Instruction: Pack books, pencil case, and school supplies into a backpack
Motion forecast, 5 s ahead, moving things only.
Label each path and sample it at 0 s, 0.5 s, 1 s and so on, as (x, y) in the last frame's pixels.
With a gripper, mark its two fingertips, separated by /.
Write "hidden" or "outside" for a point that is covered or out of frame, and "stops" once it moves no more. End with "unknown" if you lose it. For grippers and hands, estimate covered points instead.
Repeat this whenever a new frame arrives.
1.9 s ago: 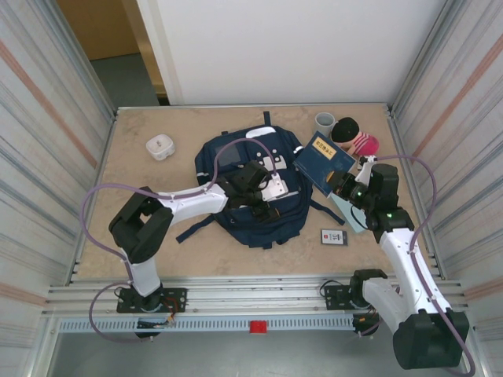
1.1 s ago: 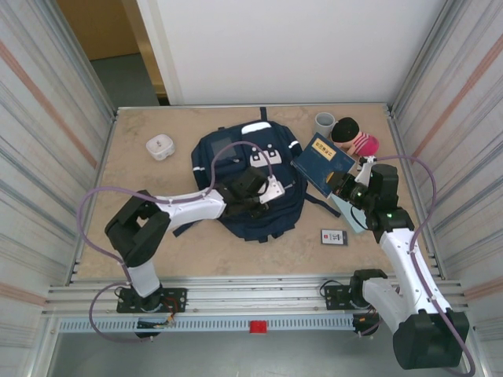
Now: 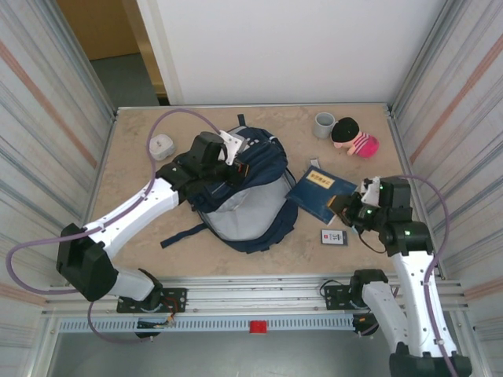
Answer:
dark blue book with yellow label: (321, 195) (273, 200) (266, 187) (262, 179) hidden (256, 180) (254, 182) hidden hidden hidden hidden
left gripper: (248, 169)/(246, 173) (249, 164)/(248, 168) (247, 159)/(246, 163) (248, 159)/(247, 163) (247, 158)/(246, 162) (244, 156)/(243, 160) (246, 160)/(245, 164) (255, 181)/(254, 185) (263, 210)/(261, 215) (228, 191)/(230, 199) (211, 185)/(214, 195)
right gripper: (329, 201)/(328, 206) (281, 204)/(280, 208) (266, 192)/(264, 196) (256, 185)/(254, 189) (253, 183)/(252, 188) (254, 186)/(256, 194) (261, 186)/(265, 196) (287, 186)/(285, 192) (281, 200)/(281, 207) (255, 233)/(262, 240) (250, 244)/(257, 249)

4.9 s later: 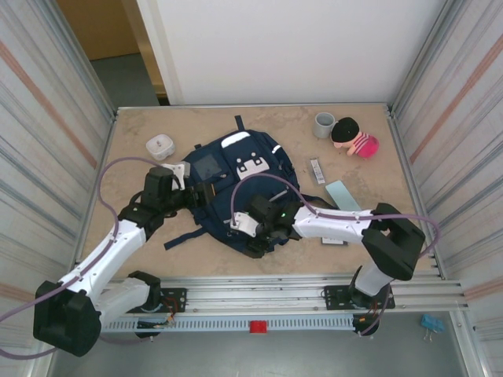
navy blue backpack: (240, 189) (241, 181) (245, 168) (245, 168) (244, 168) (243, 168) (240, 169) (238, 171) (237, 173) stops
left gripper: (212, 185)/(215, 195) (207, 185)/(210, 194) (205, 196)/(208, 204) (206, 191)/(208, 197) (209, 187)/(210, 192) (221, 194)/(221, 198) (232, 201)/(231, 205) (233, 206)/(232, 210) (229, 209)/(228, 213) (227, 212)/(226, 216) (225, 215)/(224, 219)
right gripper: (248, 250)/(256, 254) (255, 221)/(258, 225) (263, 186)/(266, 190) (264, 186)/(267, 190) (264, 186)/(267, 190) (256, 192)/(259, 196) (249, 196)/(252, 200) (251, 193)/(253, 198) (263, 191)/(263, 197) (268, 195)/(275, 207) (268, 199)/(286, 219)

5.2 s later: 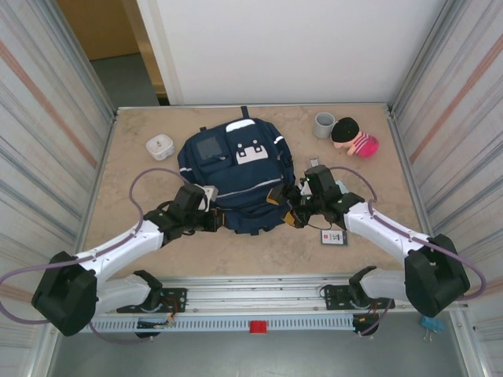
left gripper: (225, 215)/(224, 219) (225, 216)/(224, 220) (226, 217)/(225, 221) (230, 219)/(230, 223) (245, 220)/(244, 225) (232, 205)/(241, 218) (228, 205)/(237, 218) (237, 216)/(239, 224) (244, 224)/(241, 229) (246, 228)/(243, 232) (248, 230)/(246, 234)
right gripper: (267, 200)/(284, 220) (261, 205)/(277, 226) (256, 209)/(269, 227) (256, 212)/(264, 225) (258, 211)/(265, 221) (264, 210)/(267, 215) (269, 209)/(270, 214) (272, 210)/(273, 214) (274, 211)/(274, 216) (275, 215)/(275, 221) (271, 219)/(271, 227)

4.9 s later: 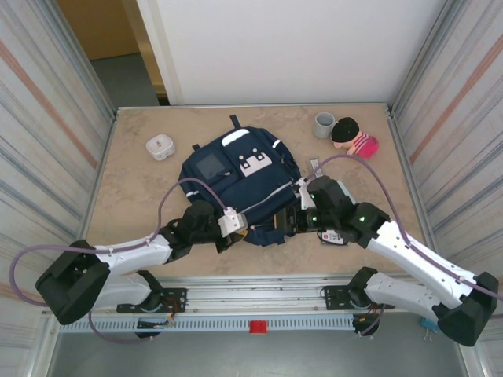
left gripper: (248, 231)/(245, 234) (251, 229)/(248, 232) (251, 229)/(248, 232) (250, 229)/(248, 232) (248, 227)/(246, 230) (246, 226)/(244, 229) (245, 226)/(244, 229) (245, 226)/(243, 229) (247, 230)/(245, 233) (252, 228)/(251, 231) (240, 225)/(238, 228)
right gripper: (275, 218)/(275, 225) (255, 226)/(255, 234) (255, 224)/(255, 229) (253, 223)/(253, 228) (264, 218)/(264, 223) (261, 215)/(261, 220) (262, 215)/(262, 219) (271, 216)/(271, 221) (272, 221)/(273, 225) (262, 225)/(263, 230) (270, 218)/(272, 222)

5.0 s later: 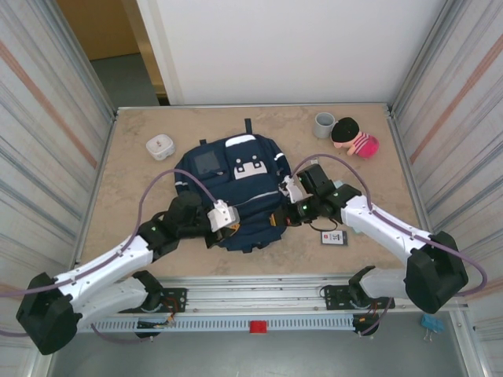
navy blue backpack: (233, 191) (230, 195) (229, 193) (229, 199) (226, 199) (225, 205) (225, 204) (223, 204) (221, 210) (220, 215) (219, 215)
left gripper: (240, 225)/(238, 228) (245, 229)/(244, 232) (242, 223)/(240, 226) (226, 214)/(227, 218) (228, 214)/(229, 221) (241, 230)/(240, 235) (258, 229)/(256, 234) (256, 220)/(254, 224) (240, 217)/(238, 220) (232, 220)/(230, 223) (231, 220)/(230, 224)
right gripper: (270, 218)/(272, 222) (256, 221)/(258, 226) (268, 211)/(269, 216) (286, 194)/(286, 199) (285, 185)/(285, 190) (298, 191)/(297, 197) (298, 198)/(297, 203) (289, 202)/(289, 208) (266, 194)/(268, 200) (255, 195)/(257, 199) (259, 200)/(261, 204)

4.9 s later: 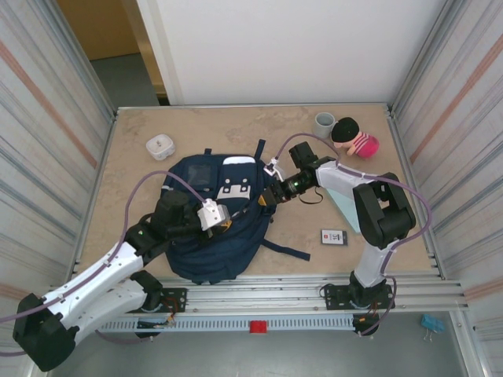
navy blue backpack: (219, 215) (219, 214) (219, 206) (219, 204) (219, 203) (219, 202) (220, 201) (221, 200) (222, 204) (221, 203) (218, 201)
left gripper: (231, 221)/(229, 224) (232, 218)/(230, 221) (234, 209)/(233, 213) (238, 206)/(236, 209) (238, 204)/(237, 208) (239, 203)/(237, 206) (240, 200)/(239, 203) (242, 197)/(240, 201) (241, 201)/(242, 205) (221, 194)/(231, 204) (235, 218)/(240, 231)
right gripper: (259, 200)/(261, 204) (260, 198)/(262, 202) (259, 202)/(262, 206) (257, 205)/(259, 210) (256, 205)/(258, 210) (258, 202)/(259, 207) (261, 197)/(262, 202) (264, 192)/(265, 197) (253, 196)/(262, 206) (245, 197)/(253, 204) (240, 196)/(244, 201)

